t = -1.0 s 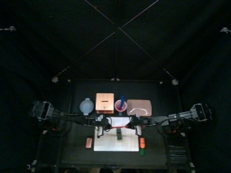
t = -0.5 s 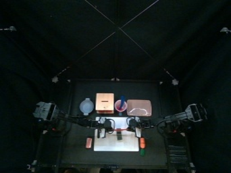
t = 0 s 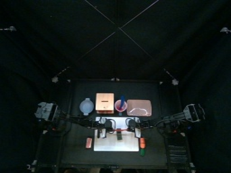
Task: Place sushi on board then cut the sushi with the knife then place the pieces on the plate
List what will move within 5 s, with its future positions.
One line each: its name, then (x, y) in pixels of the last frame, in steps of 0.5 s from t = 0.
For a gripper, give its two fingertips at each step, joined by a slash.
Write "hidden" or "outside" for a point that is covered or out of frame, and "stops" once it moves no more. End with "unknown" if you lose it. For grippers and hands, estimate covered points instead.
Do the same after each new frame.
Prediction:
robot's left gripper: (114, 129)/(114, 132) (114, 129)/(114, 133) (114, 129)/(114, 133) (114, 130)/(114, 133) (114, 128)/(114, 131) (114, 127)/(114, 130) (113, 131)/(113, 135) stops
robot's right gripper: (127, 131)/(127, 131) (128, 131)/(128, 130) (128, 130)/(128, 130) (128, 130)/(128, 130) (127, 128)/(128, 127) (127, 127)/(127, 126) (128, 130)/(128, 130) (129, 132)/(129, 132) (129, 133)/(128, 132) (128, 133)/(128, 132) (128, 131)/(128, 131)

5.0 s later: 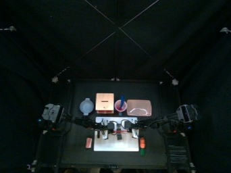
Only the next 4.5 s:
red toy knife: (123, 131) (123, 131) (123, 135) (123, 135) (123, 135) (123, 137) (123, 137) (123, 135) (128, 134) (132, 133)
robot's left gripper: (114, 132)/(114, 136) (114, 132)/(113, 135) (113, 136)/(113, 140) (114, 137)/(113, 140) (114, 137)/(113, 141) (113, 138)/(113, 141) (113, 139)/(112, 142) (113, 137)/(113, 142) (113, 132)/(112, 140) (112, 129)/(110, 136)
robot's right gripper: (128, 131)/(128, 131) (127, 131)/(127, 130) (128, 134)/(128, 133) (128, 134)/(128, 134) (128, 134)/(128, 134) (128, 137)/(128, 136) (128, 139)/(128, 138) (128, 136)/(128, 135) (130, 133)/(130, 132) (141, 132)/(141, 132)

